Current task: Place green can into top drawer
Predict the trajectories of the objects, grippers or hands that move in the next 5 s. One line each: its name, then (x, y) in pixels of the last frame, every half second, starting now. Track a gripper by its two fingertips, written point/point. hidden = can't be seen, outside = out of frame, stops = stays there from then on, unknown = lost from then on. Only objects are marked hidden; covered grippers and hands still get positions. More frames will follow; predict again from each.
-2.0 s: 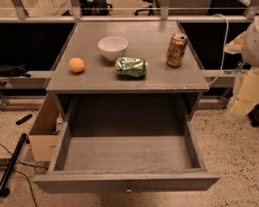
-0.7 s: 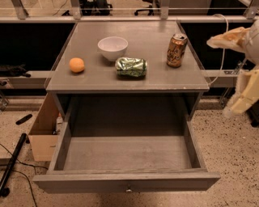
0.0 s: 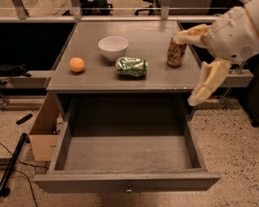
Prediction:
white gripper with yellowish fingers: (174, 39)/(191, 103) (166, 37)/(182, 98) (159, 35)/(172, 93) (152, 35)/(164, 86) (146, 36)/(157, 80) (142, 36)/(150, 75) (136, 34)/(142, 70) (132, 38)/(140, 72) (132, 43)/(140, 78) (132, 46)/(141, 80) (133, 49)/(142, 82)

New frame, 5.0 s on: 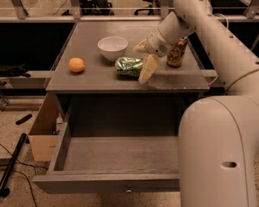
green can: (131, 67) (131, 67) (131, 68) (135, 68) (139, 67) (146, 70) (161, 79) (166, 104) (159, 113) (146, 131) (142, 135)
white gripper with yellowish fingers: (133, 49)/(142, 82) (132, 57)/(137, 78) (132, 59)/(135, 75) (136, 59)/(139, 75) (140, 58)/(143, 75) (148, 61)/(151, 79) (164, 70)/(168, 90) (168, 93)/(171, 115) (161, 103)/(164, 124) (149, 121)/(151, 141) (146, 127)/(145, 145)

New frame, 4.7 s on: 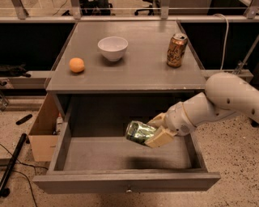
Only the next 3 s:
green can: (142, 134) (141, 135) (138, 139) (135, 143) (135, 143) (134, 144) (135, 146)
white gripper with yellowish fingers: (146, 125)/(147, 144) (145, 128)/(145, 145) (142, 132)/(140, 148) (138, 135)/(137, 152) (138, 135)/(136, 152) (139, 133)/(137, 155) (143, 125)/(140, 165)

